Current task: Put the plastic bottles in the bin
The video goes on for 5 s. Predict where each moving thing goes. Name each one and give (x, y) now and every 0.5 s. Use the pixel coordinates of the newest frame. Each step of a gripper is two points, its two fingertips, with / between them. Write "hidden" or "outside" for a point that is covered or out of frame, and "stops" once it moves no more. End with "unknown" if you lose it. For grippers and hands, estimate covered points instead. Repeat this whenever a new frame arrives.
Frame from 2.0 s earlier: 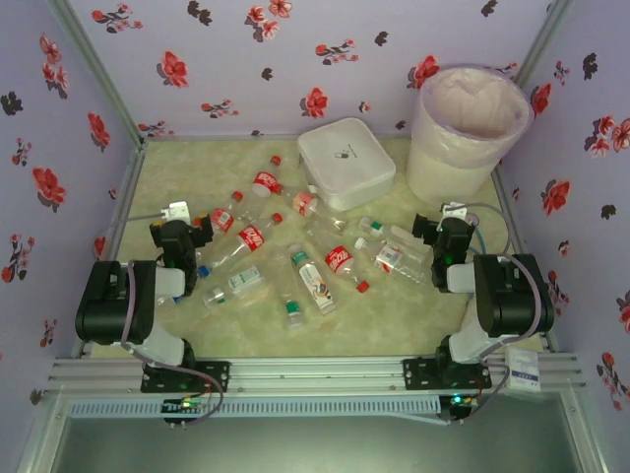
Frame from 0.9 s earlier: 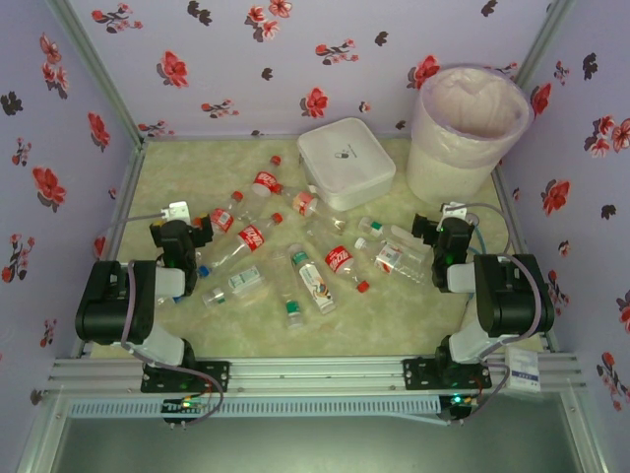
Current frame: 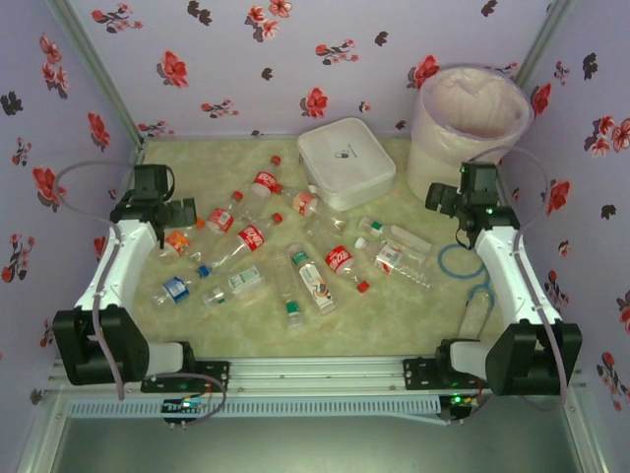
orange-capped clear bottle: (180, 240) (179, 239) (177, 236) (175, 234) (175, 233) (173, 229) (191, 212) (240, 185) (258, 180) (268, 182) (274, 182)
robot's left gripper: (144, 215)/(183, 211) (142, 259)/(177, 245) (148, 258)/(180, 245) (147, 254)/(178, 236) (158, 265)/(160, 230) (165, 253)/(158, 228) (157, 230)/(151, 211) (222, 194)/(217, 173) (257, 196)/(253, 175) (260, 197)/(256, 176) (248, 208)/(247, 173)
robot's right gripper: (438, 195)/(475, 204) (433, 195)/(471, 205) (432, 197)/(469, 207) (428, 194)/(464, 206) (424, 195)/(458, 208) (422, 198)/(456, 211) (416, 190)/(447, 205) (314, 169)/(335, 176) (291, 172)/(311, 180) (295, 172)/(301, 174) (333, 144)/(342, 145)

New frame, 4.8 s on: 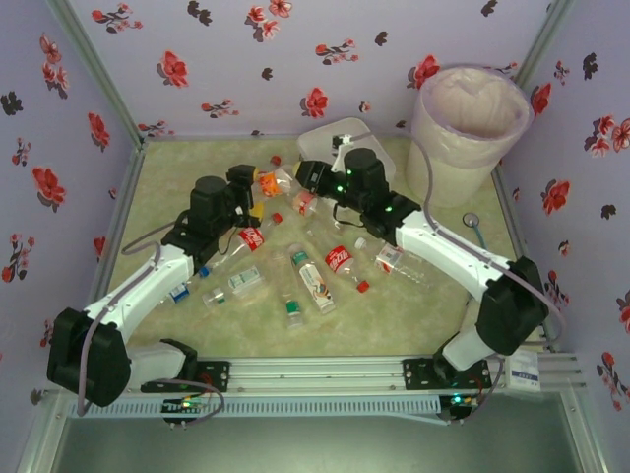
Coca-Cola bottle: hidden hidden (216, 228) (216, 228) (216, 228) (216, 228) (216, 228) (216, 228) (212, 226) (210, 195) (275, 195)
robot's left gripper: (260, 202)/(256, 171) (228, 213)/(238, 180) (215, 228)/(239, 201) (207, 235)/(238, 213) (203, 238)/(238, 222) (204, 234)/(241, 222) (196, 221)/(232, 212) (192, 244)/(226, 236) (198, 249)/(224, 243) (195, 222)/(210, 218) (275, 218)/(288, 219)
robot's right gripper: (299, 167)/(306, 169) (442, 98)/(455, 100) (479, 97)/(491, 100) (473, 116)/(483, 118) (459, 124)/(486, 131) (463, 117)/(500, 128) (477, 113)/(519, 128) (441, 161)/(477, 176) (433, 179)/(466, 195) (401, 173)/(428, 189) (327, 164)/(345, 178)

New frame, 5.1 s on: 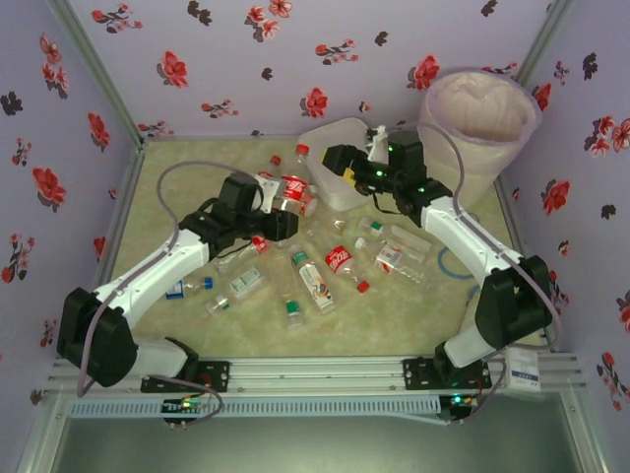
Coca-Cola bottle: (291, 196) (308, 202) (330, 180) (457, 102) hidden hidden hidden hidden hidden (463, 146) (463, 146)
robot's left gripper: (285, 219)/(297, 222) (301, 223)/(312, 228) (296, 211)/(322, 222) (289, 203)/(317, 211) (269, 210)/(299, 211) (257, 222)/(289, 224) (257, 224)/(289, 226) (251, 222)/(284, 222) (250, 224)/(282, 222) (236, 199)/(268, 198) (239, 210)/(269, 212)
robot's right gripper: (321, 159)/(339, 174) (312, 167)/(322, 173) (342, 145)/(347, 146) (470, 68)/(481, 68) (475, 66)/(486, 65) (467, 90)/(476, 88) (470, 110)/(478, 109) (469, 126)/(477, 126) (457, 128)/(494, 135) (479, 108)/(525, 116) (448, 145)/(488, 152)

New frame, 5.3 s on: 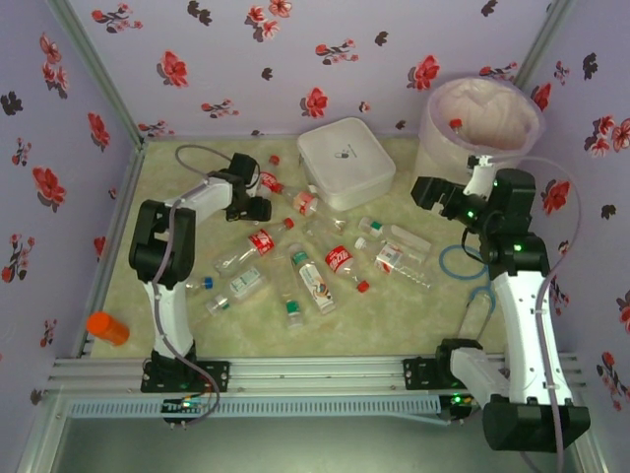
Coca-Cola bottle: (261, 189) (253, 168) (290, 179) (322, 171) (349, 156) (404, 120) (461, 81) hidden hidden hidden hidden
robot's left gripper: (243, 215)/(264, 216) (230, 197)/(248, 198) (275, 216)/(292, 219) (294, 217)/(310, 222) (293, 216)/(316, 224) (280, 213)/(311, 223) (280, 213)/(311, 222) (272, 217)/(303, 224) (272, 219)/(303, 226) (268, 223)/(299, 226) (261, 222)/(293, 223)
robot's right gripper: (417, 181)/(447, 188) (408, 166)/(431, 176) (335, 154)/(354, 164) (325, 150)/(335, 157) (336, 151)/(341, 153) (424, 77)/(433, 76) (449, 56)/(458, 54) (454, 91)/(461, 89) (461, 116)/(468, 116) (451, 134)/(458, 136) (443, 130)/(478, 138)

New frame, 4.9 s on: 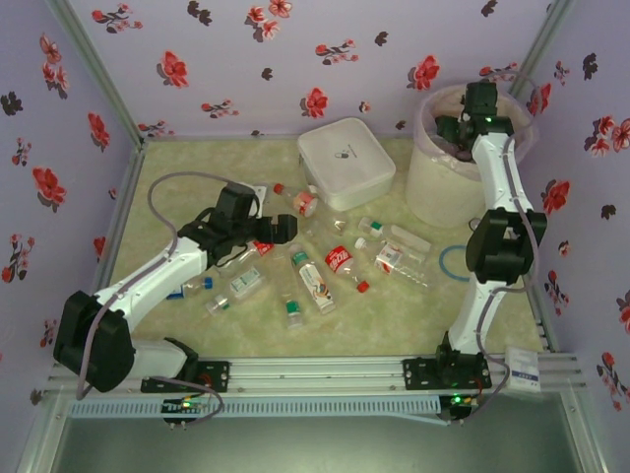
Coca-Cola bottle: (254, 248) (254, 248) (254, 248) (254, 248) (255, 241) (256, 223) (258, 204) (275, 193) (302, 193) (321, 183) (360, 158)
robot's left gripper: (261, 222)/(293, 224) (259, 223)/(291, 223) (220, 240)/(257, 236) (210, 258)/(245, 259) (218, 254)/(249, 258) (222, 249)/(241, 250) (223, 227)/(239, 226) (279, 215)/(290, 216) (296, 214)/(306, 217) (303, 216)/(313, 220) (300, 214)/(322, 224)
robot's right gripper: (440, 133)/(472, 141) (462, 101)/(503, 112) (440, 107)/(481, 116) (425, 145)/(460, 156) (428, 147)/(465, 156) (428, 150)/(465, 159) (403, 159)/(433, 168) (311, 168)/(332, 172) (300, 165)/(318, 170) (309, 156)/(325, 161) (324, 155)/(333, 157)

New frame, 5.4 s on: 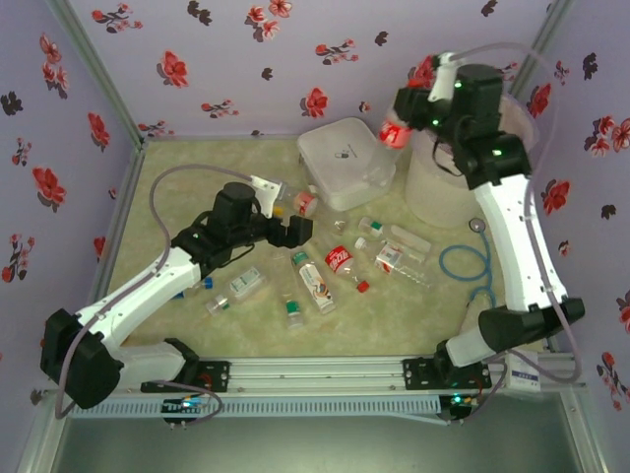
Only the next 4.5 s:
robot's left gripper: (283, 212)/(312, 222) (282, 214)/(311, 223) (280, 216)/(310, 224) (274, 222)/(305, 226) (274, 226)/(305, 229) (276, 230)/(307, 232) (276, 230)/(307, 232) (277, 222)/(306, 218) (273, 233)/(302, 228) (272, 215)/(298, 200)
robot's right gripper: (398, 95)/(411, 96) (495, 53)/(513, 54) (472, 94)/(487, 94) (471, 111)/(484, 111) (460, 129)/(471, 130) (448, 140)/(458, 142) (441, 132)/(470, 140) (448, 121)/(483, 130) (442, 139)/(478, 147) (448, 120)/(490, 128)

